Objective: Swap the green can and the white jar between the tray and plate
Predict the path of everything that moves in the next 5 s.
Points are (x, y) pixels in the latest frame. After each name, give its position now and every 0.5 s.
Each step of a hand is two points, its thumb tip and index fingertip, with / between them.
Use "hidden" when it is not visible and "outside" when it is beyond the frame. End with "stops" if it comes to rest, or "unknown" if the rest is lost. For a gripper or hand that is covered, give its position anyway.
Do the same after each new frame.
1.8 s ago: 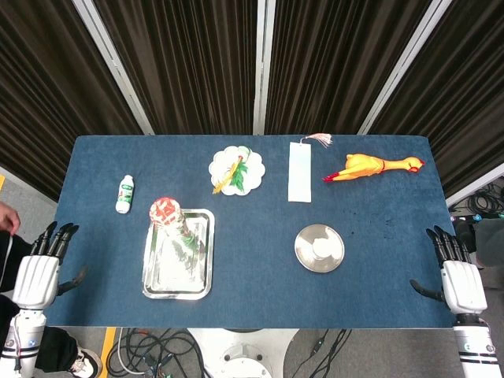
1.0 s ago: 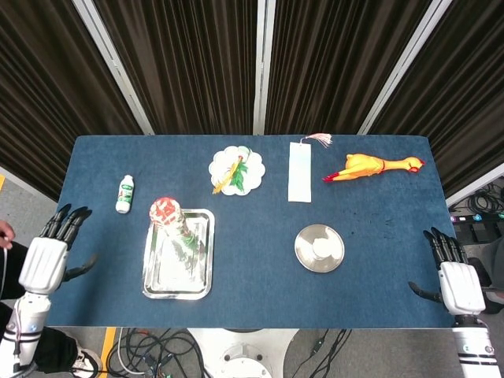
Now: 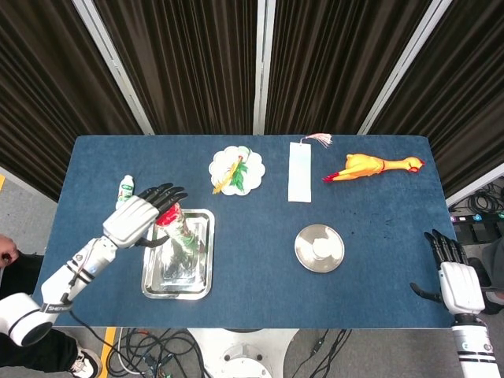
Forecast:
green can with red lid: (173, 226) (175, 226) (181, 229) (202, 217) (229, 209) (243, 207) stops
left robot hand: (169, 237)/(187, 195) (171, 232)/(188, 202) (175, 232)/(189, 208) (198, 223)/(214, 200) (226, 214)/(243, 192) (240, 212)/(259, 190) (232, 212)/(254, 182) (167, 222)/(181, 181) (110, 255)/(109, 211) (99, 268)/(93, 225) (98, 271)/(91, 229)
right robot hand: (410, 283)/(424, 232) (413, 283)/(428, 233) (413, 283)/(428, 234) (415, 283)/(431, 233) (418, 283)/(435, 234) (420, 283)/(438, 235) (417, 284)/(434, 235) (399, 277)/(408, 226) (364, 264)/(355, 215) (335, 261)/(323, 225) (323, 261)/(312, 232)
human hand: (6, 264)/(13, 260) (12, 248)/(18, 246) (14, 234)/(16, 228) (10, 267)/(11, 258) (15, 243)/(15, 234) (17, 244)/(18, 235) (15, 264)/(15, 254) (19, 241)/(18, 233) (21, 233)/(20, 226) (17, 249)/(16, 241) (19, 236)/(20, 230)

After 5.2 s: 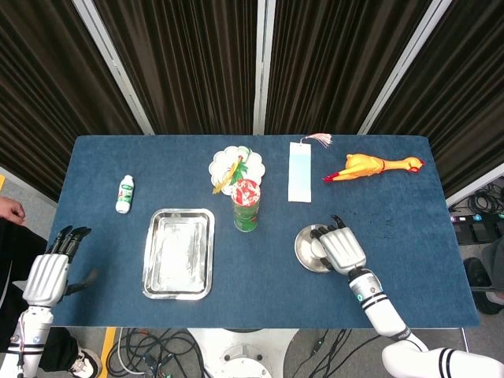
green can with red lid: (246, 206) (246, 206) (246, 206) (246, 206) (246, 206) (246, 206) (246, 206) (251, 201) (301, 215) (324, 233) (328, 234)
small white jar: (320, 248) (283, 252) (250, 269) stops
left robot hand: (98, 272)/(91, 230) (87, 275)/(82, 231) (83, 275)/(75, 233) (82, 278)/(75, 235) (86, 278)/(80, 235) (90, 278)/(85, 236) (91, 278)/(85, 236) (93, 279)/(89, 238) (102, 277)/(100, 235) (107, 276)/(106, 235) (106, 276)/(106, 235)
right robot hand: (321, 260)/(311, 232) (287, 264)/(272, 238) (256, 281)/(236, 256) (253, 280)/(224, 247) (257, 255)/(228, 217) (261, 227)/(235, 181) (255, 217)/(232, 175) (259, 209)/(240, 175) (312, 225)/(296, 190) (332, 242)/(317, 209) (337, 250)/(317, 198)
human hand: (22, 223)/(24, 218) (20, 239)/(18, 232) (17, 252)/(15, 244) (23, 220)/(24, 216) (20, 252)/(20, 245) (22, 238)/(22, 232) (25, 232)/(24, 225) (16, 251)/(15, 244) (21, 236)/(20, 229) (23, 234)/(24, 228) (6, 259)/(15, 254)

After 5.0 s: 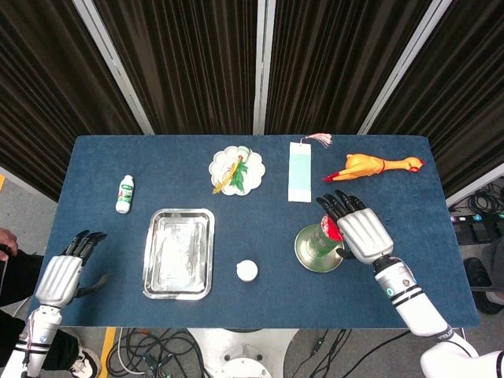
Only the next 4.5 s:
small white jar: (247, 271) (247, 271) (247, 271) (247, 271) (247, 271) (246, 272) (230, 258) (195, 242) (178, 238) (177, 238)
left robot hand: (106, 276)/(106, 235) (143, 278)/(147, 237) (202, 281)/(224, 250) (230, 289)/(259, 265) (238, 284)/(264, 265) (239, 283)/(261, 267) (221, 270)/(243, 251) (189, 255)/(207, 232) (162, 251)/(176, 220) (144, 251)/(157, 208)
right robot hand: (337, 250)/(317, 198) (365, 235)/(365, 175) (401, 227)/(415, 165) (415, 228)/(433, 167) (419, 230)/(439, 171) (416, 231)/(434, 172) (416, 230)/(434, 171) (414, 231)/(431, 172) (415, 233)/(431, 175) (418, 235)/(435, 177)
human hand: (6, 259)/(15, 254) (13, 222)/(18, 224) outside outside outside outside outside outside (12, 313)/(9, 319) outside

